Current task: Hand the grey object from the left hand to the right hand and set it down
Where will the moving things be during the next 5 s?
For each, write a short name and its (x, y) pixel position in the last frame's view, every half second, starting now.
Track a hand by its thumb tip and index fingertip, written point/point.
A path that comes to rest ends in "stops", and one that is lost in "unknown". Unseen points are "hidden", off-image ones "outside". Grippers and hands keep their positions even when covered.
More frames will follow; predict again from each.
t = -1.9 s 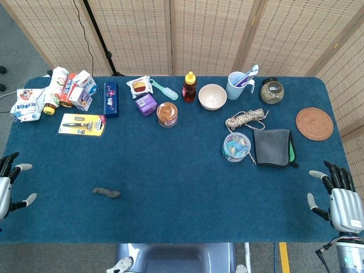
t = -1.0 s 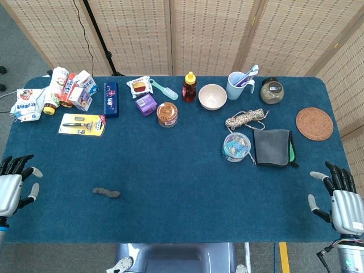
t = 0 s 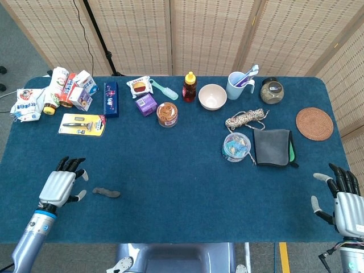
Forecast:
grey clay strip: (106, 193) (106, 193) (106, 193) (106, 193) (106, 193) (107, 192) (106, 195) (104, 188) (106, 173) (117, 164) (135, 159)
left hand: (85, 191)/(87, 180) (91, 195)/(93, 184) (95, 192)/(98, 185) (96, 192)/(99, 187) (98, 192)/(100, 188) (99, 192)/(102, 187) (99, 194)/(101, 189) (96, 187)/(98, 183) (97, 172)/(100, 167) (108, 162)/(110, 157) (126, 155)/(129, 151)
right hand: (313, 197)/(315, 175) (315, 197)/(316, 176) (318, 198)/(320, 177) (319, 198)/(321, 177) (320, 199)/(322, 177) (321, 200)/(323, 178) (321, 200)/(324, 178) (318, 198)/(320, 179) (305, 192)/(304, 176) (285, 183)/(281, 169) (259, 173)/(255, 162)

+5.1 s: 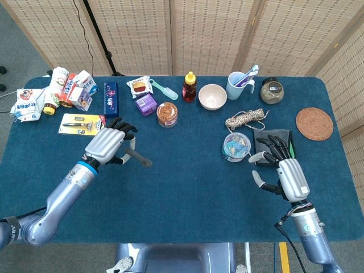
grey clay strip: (139, 158) (155, 155) (169, 151) (181, 152) (190, 150) (195, 150) (199, 151) (199, 151) stops
left hand: (130, 154)/(133, 150) (146, 151)/(148, 147) (159, 148)/(162, 143) (171, 148)/(173, 144) (180, 146)/(182, 142) (185, 146)/(187, 142) (188, 147)/(191, 143) (189, 148)/(191, 144) (189, 149)/(191, 145) stops
right hand: (254, 171)/(250, 161) (233, 167)/(231, 154) (223, 167)/(221, 154) (217, 165)/(215, 151) (213, 164)/(212, 151) (210, 163)/(209, 149) (209, 162)/(208, 148) (209, 162)/(208, 150) (208, 162)/(208, 153) (207, 162)/(209, 156) (206, 163)/(209, 157)

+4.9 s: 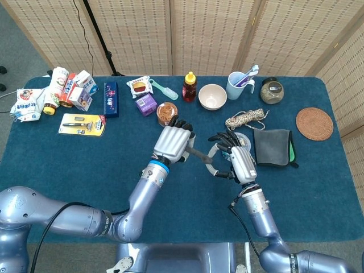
grey clay strip: (198, 154) (198, 154) (197, 153) (188, 149) (174, 146) (162, 147) (168, 148) (185, 151) (195, 151) (198, 152) (198, 153)
left hand: (189, 151)/(191, 147) (189, 152)/(191, 148) (186, 151)/(188, 147) (177, 147)/(179, 143) (164, 143)/(166, 139) (153, 143)/(155, 139) (159, 144)/(161, 140) (175, 146)/(177, 142) (185, 146)/(188, 141) (189, 148)/(191, 144) (188, 147)/(190, 143)
right hand: (206, 163)/(209, 157) (206, 163)/(210, 157) (209, 161)/(211, 156) (215, 158)/(216, 154) (223, 158)/(223, 155) (229, 160)/(226, 156) (222, 166)/(220, 153) (212, 165)/(210, 152) (207, 165)/(205, 153) stops

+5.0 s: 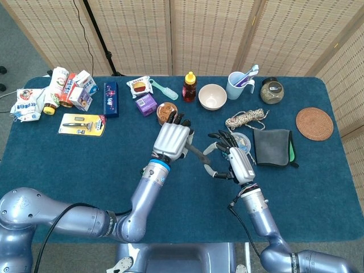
grey clay strip: (198, 153) (197, 153) (197, 153) (196, 153) (196, 152) (197, 152) (197, 152) (197, 152) (197, 150) (199, 149) (205, 148)
left hand: (188, 147)/(190, 143) (187, 148)/(189, 144) (188, 148)/(190, 144) (187, 148)/(189, 144) (186, 148)/(188, 144) (185, 150)/(188, 146) (185, 152)/(188, 148) (185, 152)/(187, 148) (182, 151)/(184, 147) (174, 148)/(175, 144) (163, 145)/(165, 142)
right hand: (205, 164)/(204, 154) (205, 164)/(203, 150) (203, 164)/(202, 146) (203, 164)/(202, 144) (203, 163)/(202, 146) (204, 161)/(204, 151) (206, 158)/(206, 151) (208, 157)/(207, 151) (212, 155)/(211, 149) (218, 153)/(217, 148) (223, 153)/(223, 147)

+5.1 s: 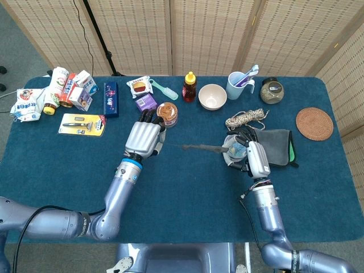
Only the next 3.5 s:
grey clay strip: (206, 148) (215, 150) (230, 171) stops
left hand: (161, 144)/(163, 141) (143, 142)/(144, 139) (130, 143)/(139, 117) (127, 154)/(135, 121) (127, 163)/(130, 127) (117, 167)/(116, 127) (99, 169)/(94, 130) (71, 176)/(59, 136)
right hand: (224, 152)/(224, 147) (231, 156)/(231, 150) (238, 160)/(235, 142) (244, 162)/(249, 131) (253, 163)/(259, 131) (259, 165)/(265, 133) (270, 169)/(272, 139) (285, 176)/(287, 149)

